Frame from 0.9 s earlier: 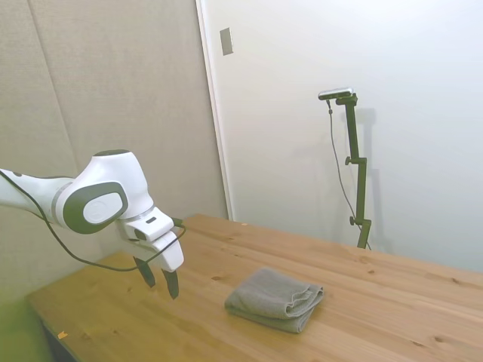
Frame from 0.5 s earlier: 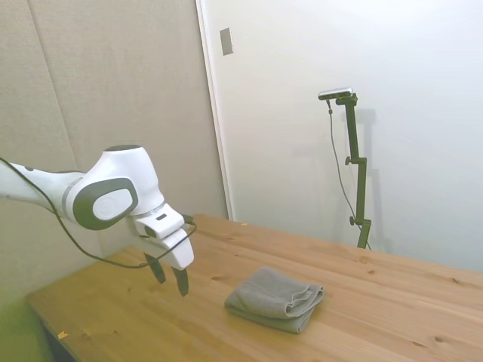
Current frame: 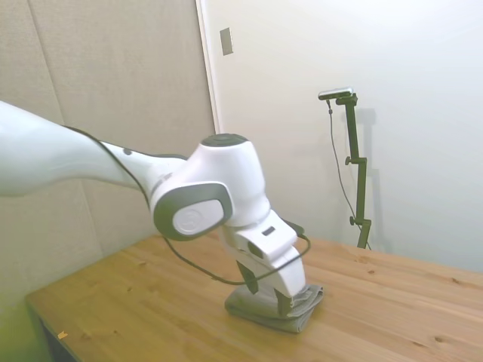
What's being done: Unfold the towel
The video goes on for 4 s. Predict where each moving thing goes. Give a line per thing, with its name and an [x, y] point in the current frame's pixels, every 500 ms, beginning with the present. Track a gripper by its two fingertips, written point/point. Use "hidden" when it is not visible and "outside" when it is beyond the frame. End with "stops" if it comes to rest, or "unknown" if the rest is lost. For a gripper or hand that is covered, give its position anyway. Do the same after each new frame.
gray towel: [275, 299] [275, 299] [275, 299] [275, 299] [269, 294] [263, 288] [257, 283] [253, 288] [251, 292]
gripper: [284, 312]/[257, 291] [306, 326]/[279, 300] [302, 327]/[274, 301] [295, 323]/[277, 307] [290, 319]/[282, 312] [265, 266]/[265, 266] [212, 235]/[212, 235] [198, 250]/[197, 249] [211, 252]/[201, 249]

